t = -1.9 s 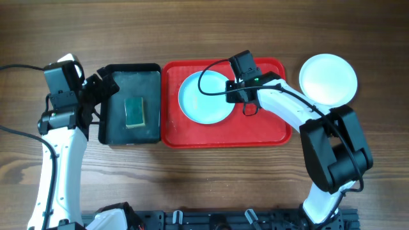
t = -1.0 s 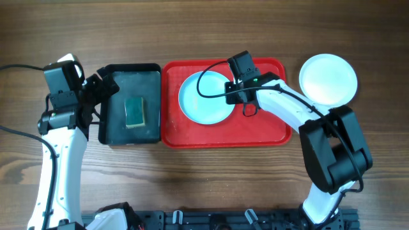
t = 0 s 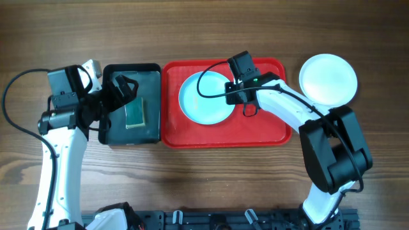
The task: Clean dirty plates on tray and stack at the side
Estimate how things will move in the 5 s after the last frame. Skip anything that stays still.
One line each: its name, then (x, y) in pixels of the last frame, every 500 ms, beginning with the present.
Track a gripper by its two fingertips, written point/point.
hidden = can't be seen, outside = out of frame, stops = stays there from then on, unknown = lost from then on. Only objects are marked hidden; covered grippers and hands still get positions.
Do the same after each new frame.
robot's left gripper: (112, 98)/(136, 84) (122, 97)/(147, 86) (114, 108)/(130, 101) (123, 104)/(140, 100) (126, 106)/(138, 104) (128, 110)/(140, 108) (132, 114)/(140, 113) (129, 110)/(140, 108) (129, 109)/(138, 107) (129, 109)/(137, 108) (128, 113)/(137, 112)

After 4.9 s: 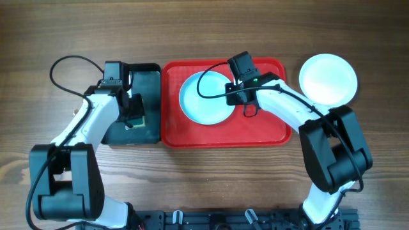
robot's left gripper: (128, 113)/(137, 112) (129, 114)/(137, 113) (128, 112)/(136, 110) (131, 112)/(138, 111) (131, 114)/(138, 113) (135, 116)/(135, 116) (125, 88)/(125, 88) (125, 91)/(125, 91) (116, 86)/(116, 86) (116, 81)/(116, 81) (114, 82)/(114, 82)
robot's right gripper: (235, 95)/(236, 94) (235, 95)/(236, 94) (235, 95)/(236, 94) (235, 95)/(236, 94) (235, 95)/(236, 94) (235, 95)/(236, 94) (235, 95)/(236, 94) (235, 95)/(236, 94) (233, 95)/(233, 95) (233, 94)/(233, 94) (222, 91)/(232, 90)

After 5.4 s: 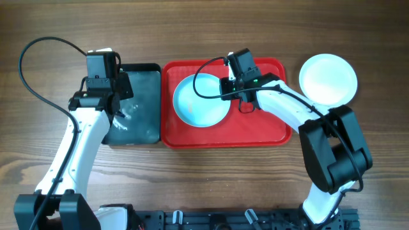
robot's left gripper: (114, 82)/(114, 82) (114, 83)/(114, 83) (115, 83)/(115, 83) (115, 83)/(115, 83) (115, 83)/(115, 83) (114, 79)/(114, 79) (114, 82)/(114, 82) (158, 70)/(158, 70) (190, 94)/(190, 94) (182, 98)/(182, 98) (190, 104)/(190, 104)
robot's right gripper: (222, 88)/(229, 87) (226, 91)/(229, 90) (229, 96)/(229, 96) (227, 97)/(236, 97) (229, 99)/(233, 99) (229, 98)/(230, 98) stops

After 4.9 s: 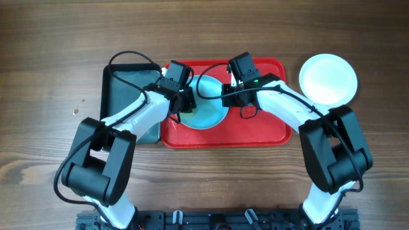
green and yellow sponge: (187, 104) (182, 88) (181, 91) (195, 101) (181, 103) (135, 102) (128, 111) stops
robot's left gripper: (187, 103)/(187, 103) (191, 88)/(191, 88) (174, 86)/(174, 86) (189, 102)/(189, 102) (205, 93)/(206, 93) (120, 97)/(120, 97) (126, 107)/(127, 107) (118, 106)/(135, 104) (74, 73)/(107, 61) stops

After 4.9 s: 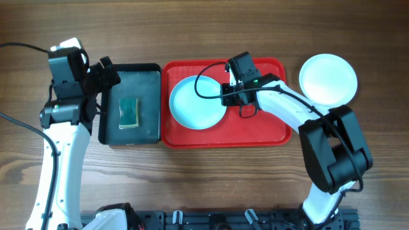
light blue plate: (198, 102) (198, 102) (196, 93) (166, 78) (139, 66) (125, 60) (128, 61) (178, 59) (327, 66) (328, 80) (328, 80)
robot's right gripper: (222, 97)/(229, 97) (224, 95)/(226, 95) (222, 85)/(222, 85) (178, 70)/(179, 70) (172, 51)/(173, 51) (149, 44)/(149, 44) (155, 46)/(155, 45) (213, 48)/(214, 48) (357, 80)/(357, 80) (338, 80)/(350, 92) (300, 73)/(317, 77)

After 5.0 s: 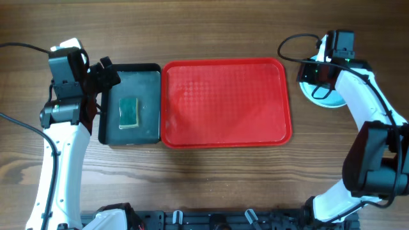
robot's right gripper: (300, 73)/(317, 77) (291, 80)/(299, 83) (289, 65)/(317, 70) (289, 65)/(317, 70) (289, 65)/(318, 69) (308, 57)/(345, 58) (295, 105)/(331, 99) (283, 119)/(318, 108) (282, 122)/(316, 114) (286, 121)/(321, 114) (286, 121)/(321, 114)

